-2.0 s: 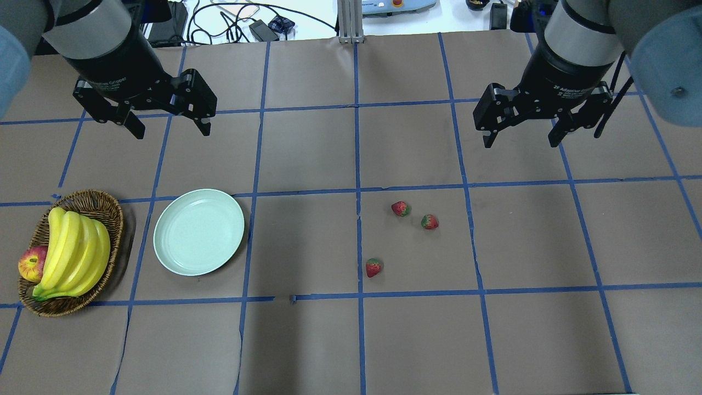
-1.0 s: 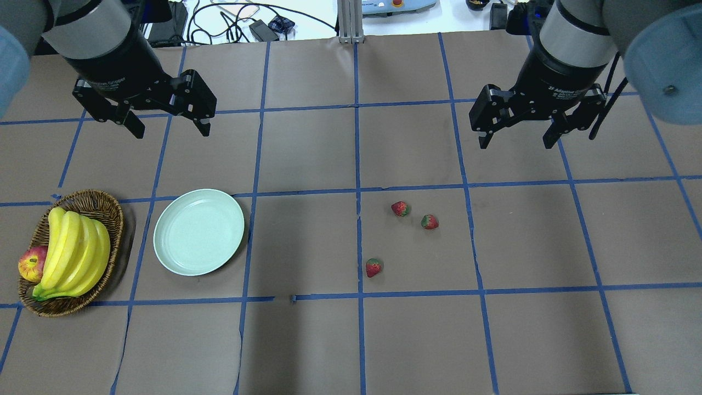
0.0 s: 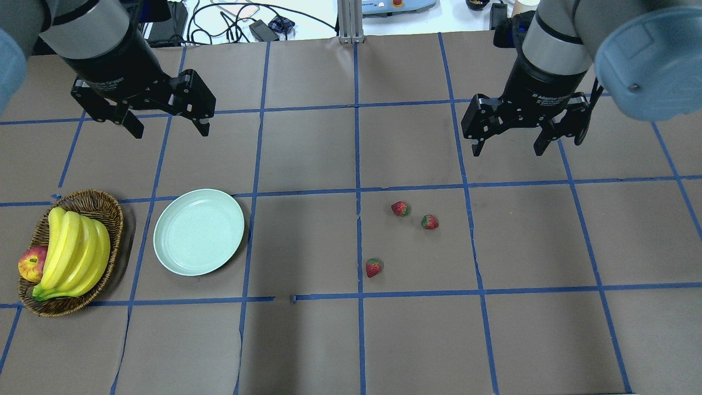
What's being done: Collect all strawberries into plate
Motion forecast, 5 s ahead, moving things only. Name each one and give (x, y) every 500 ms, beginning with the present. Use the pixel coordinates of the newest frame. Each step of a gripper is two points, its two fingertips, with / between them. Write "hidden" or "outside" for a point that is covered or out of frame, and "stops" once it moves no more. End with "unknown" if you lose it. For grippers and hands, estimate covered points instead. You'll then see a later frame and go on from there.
red strawberry: (401, 208) (401, 208) (401, 208) (401, 208) (401, 208) (401, 208) (401, 208) (401, 208) (372, 207) (337, 208) (334, 218)
robot's right gripper: (476, 152)/(534, 151) (418, 162)/(468, 160) (388, 191)/(429, 179) (388, 210)/(421, 194) (389, 211)/(421, 193) (387, 214)/(419, 196) (389, 217)/(413, 204) (394, 213)/(406, 207) (372, 202)/(385, 196) (328, 213)/(341, 210) (316, 229)/(330, 225)

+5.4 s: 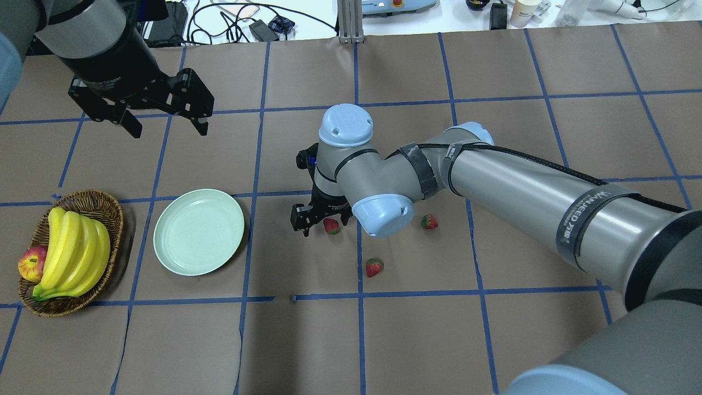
red strawberry: (430, 222) (430, 222) (430, 222) (430, 222) (430, 222) (430, 222) (428, 219) (427, 217) (416, 214) (364, 209) (314, 214)
robot's right gripper: (309, 232)/(342, 223) (332, 198)/(372, 194) (384, 186)/(425, 194) (404, 200)/(439, 219) (417, 212)/(451, 233) (417, 216)/(451, 237) (420, 218)/(445, 234) (423, 221)/(438, 231) (416, 210)/(428, 218) (355, 207)/(367, 215) (297, 209)/(309, 217)

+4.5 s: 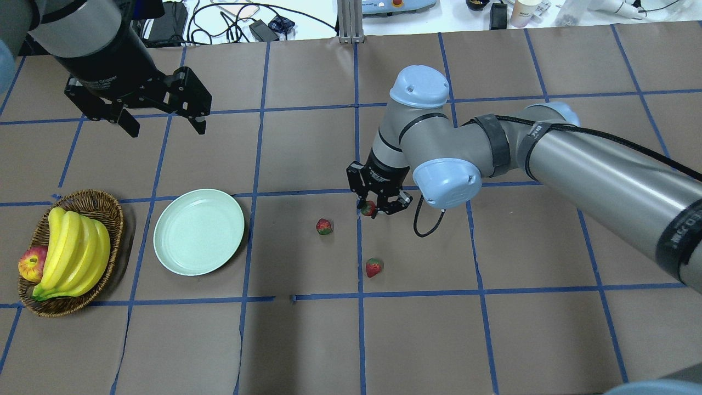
red strawberry: (369, 208) (318, 213) (295, 217) (290, 221) (285, 224) stops
robot's right gripper: (361, 207)/(373, 215) (300, 208)/(312, 216) (293, 218)/(305, 225) (289, 214)/(310, 227) (312, 214)/(348, 235) (353, 248)/(392, 261) (366, 256)/(406, 262) (363, 259)/(399, 263) (362, 261)/(396, 265) (367, 262)/(388, 265) (366, 255)/(378, 257)

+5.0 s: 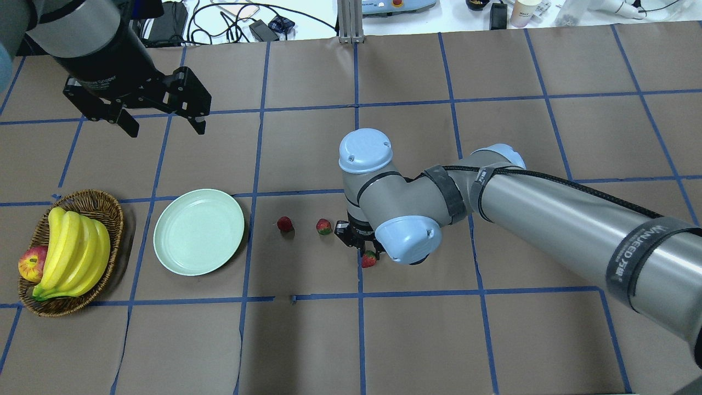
red strawberry: (285, 224) (285, 224) (285, 224) (285, 224) (285, 224) (285, 224) (285, 224) (285, 224) (285, 224) (274, 205) (220, 217)
red strawberry: (370, 259) (351, 245) (344, 246) (332, 243) stops
robot's left gripper: (139, 133)/(200, 129) (139, 133)/(200, 129) (139, 133)/(200, 129) (147, 149)/(206, 145) (192, 192)/(240, 187) (243, 217)/(285, 210) (261, 223)/(300, 216) (265, 226)/(302, 219) (272, 228)/(298, 223) (271, 210)/(285, 208) (215, 215)/(229, 214)
robot's right gripper: (365, 254)/(378, 256) (346, 238)/(358, 241) (340, 240)/(354, 244) (332, 229)/(366, 237) (378, 191)/(420, 201) (424, 165)/(471, 174) (454, 159)/(507, 158) (487, 145)/(544, 145) (494, 142)/(552, 144) (491, 145)/(548, 148) (498, 147)/(555, 148)

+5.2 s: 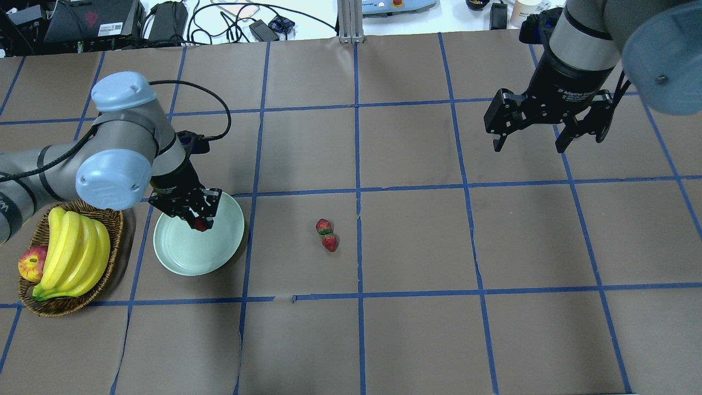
red strawberry: (325, 227) (325, 227) (325, 227) (325, 227) (325, 227) (325, 227) (283, 225) (241, 223) (206, 226) (195, 230) (193, 230)
red strawberry: (201, 224) (195, 222) (189, 219) (184, 217) stops
robot's left gripper: (199, 226)/(213, 225) (190, 235)/(214, 233) (222, 226)/(261, 217) (277, 221)/(313, 206) (298, 224)/(333, 209) (307, 230)/(336, 218) (315, 222)/(328, 217) (256, 201)/(270, 199) (200, 225)/(215, 226) (208, 227)/(247, 220) (282, 232)/(320, 216)

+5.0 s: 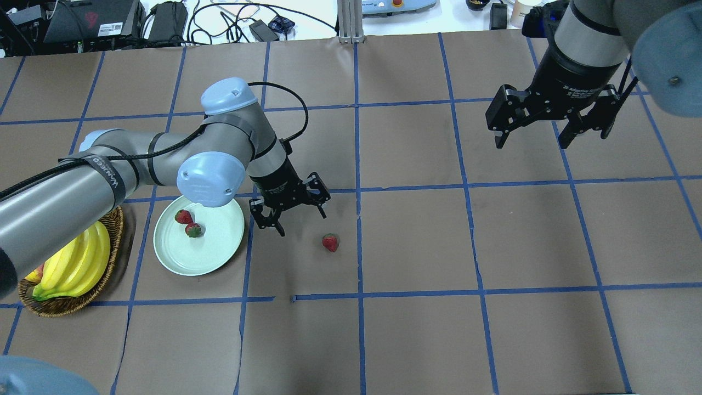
red strawberry: (330, 242) (330, 242) (330, 242) (330, 242) (329, 241) (288, 233) (237, 223) (214, 215) (211, 208) (212, 204) (215, 203)
robot's left gripper: (284, 233)/(321, 216) (305, 240)/(340, 225) (306, 244)/(340, 230) (312, 247)/(344, 235) (323, 244)/(337, 239) (300, 224)/(313, 220) (240, 215)/(253, 216) (203, 224)/(217, 226) (181, 203)/(221, 206) (155, 147)/(206, 152) (160, 109)/(216, 116)

